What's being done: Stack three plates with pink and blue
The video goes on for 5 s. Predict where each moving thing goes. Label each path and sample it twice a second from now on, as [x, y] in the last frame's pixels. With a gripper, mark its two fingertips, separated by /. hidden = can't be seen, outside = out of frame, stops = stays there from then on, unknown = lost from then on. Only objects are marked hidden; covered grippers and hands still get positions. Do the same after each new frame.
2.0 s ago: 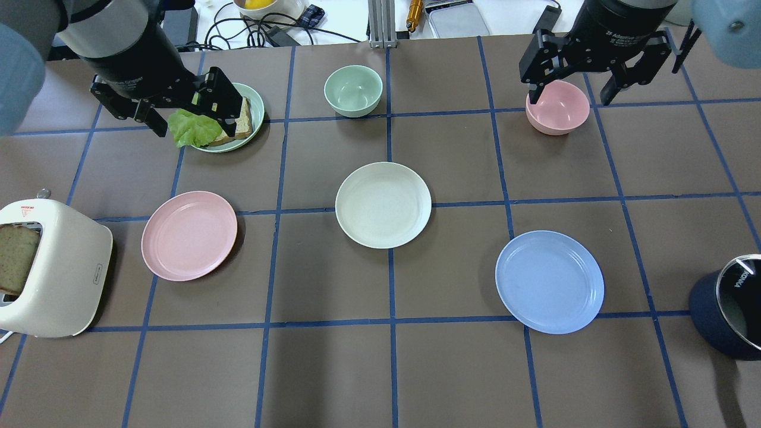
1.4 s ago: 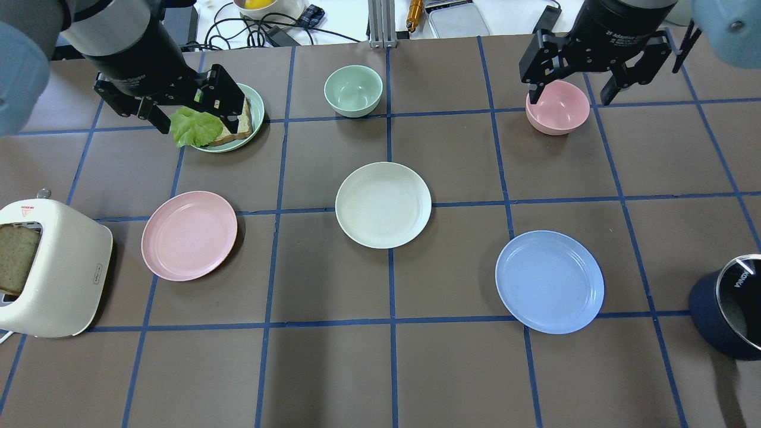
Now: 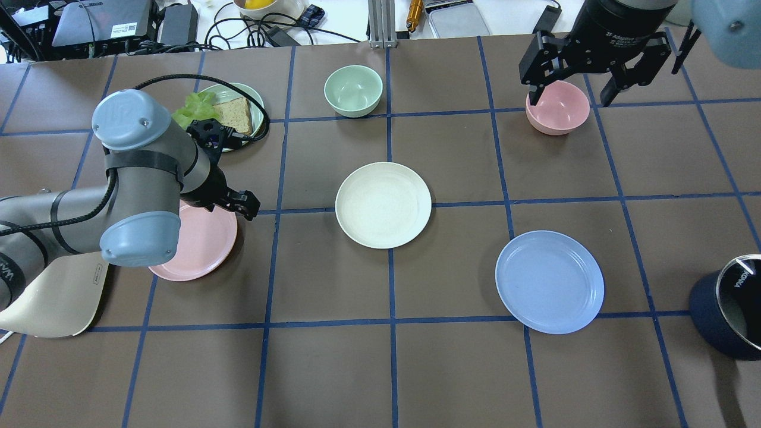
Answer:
pink plate: [189, 235] [189, 235] [189, 235] [189, 232] [190, 228] [190, 224] [208, 200] [272, 180] [345, 184] [382, 198] [377, 208]
robot's left gripper: [212, 206]/[249, 214] [218, 214]/[247, 224] [218, 219]/[245, 229] [215, 223]/[238, 232] [226, 237]/[234, 240] [228, 232]/[229, 233] [265, 194]/[267, 194] [326, 191]/[328, 192] [382, 198]/[384, 199] [424, 212]/[426, 213] [421, 221]/[423, 222]

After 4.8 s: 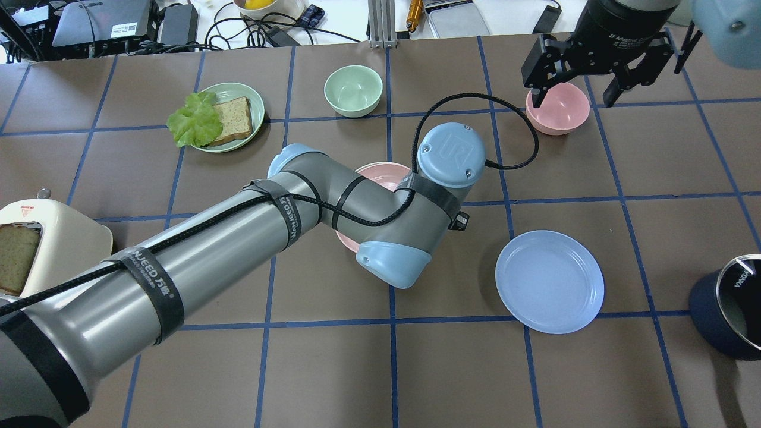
robot's left gripper: [424, 220]/[426, 221] [419, 220]/[421, 220] [420, 216]/[422, 216] [419, 215]/[426, 218] [410, 194]/[441, 204] [378, 138]/[427, 150] [312, 104]/[366, 111] [255, 106]/[313, 107] [233, 117]/[294, 116] [233, 124]/[295, 121] [232, 125]/[295, 122]
robot's right gripper: [538, 102]/[604, 102] [540, 105]/[605, 101] [540, 104]/[605, 101] [539, 104]/[605, 101] [543, 103]/[609, 101] [588, 115]/[654, 117] [610, 175]/[673, 172] [609, 244]/[664, 242] [595, 287]/[646, 288] [580, 287]/[623, 290] [579, 283]/[613, 285]

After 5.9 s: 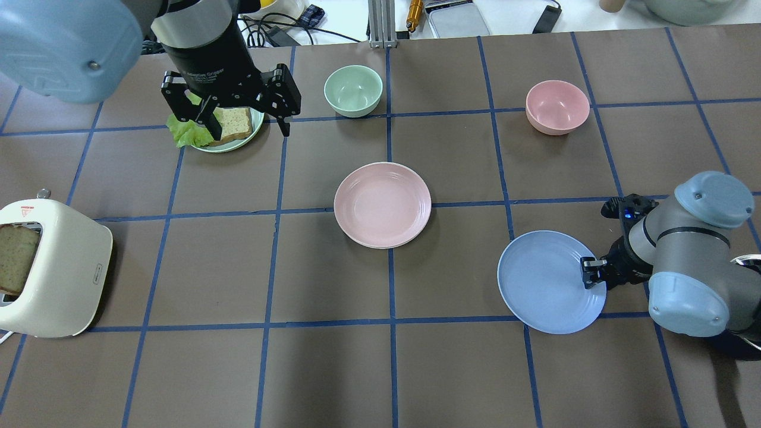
blue plate: [552, 282] [546, 274] [528, 244] [485, 212] [427, 203] [396, 207] [384, 202] stops
robot's left gripper: [219, 134]/[282, 130] [216, 126]/[280, 123] [214, 120]/[279, 117] [213, 115]/[278, 112] [211, 112]/[277, 109] [212, 112]/[278, 109] [209, 112]/[275, 110] [208, 111]/[275, 108] stops
robot's right gripper: [590, 283]/[603, 284] [593, 278]/[598, 278] [580, 241]/[582, 241] [543, 202]/[545, 202] [467, 202]/[469, 202] [433, 199]/[435, 200] [432, 195]/[435, 196] [428, 165]/[466, 165] [461, 116]/[516, 114] [543, 117]/[612, 109] [571, 146]/[645, 143]

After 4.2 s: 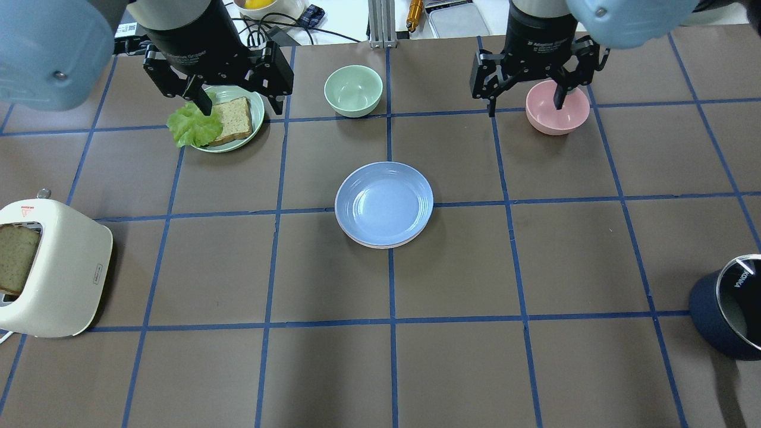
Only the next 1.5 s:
robot's right gripper: [492, 111]/[552, 105] [568, 135]/[641, 129] [562, 133]/[636, 134] [541, 105]/[610, 104]

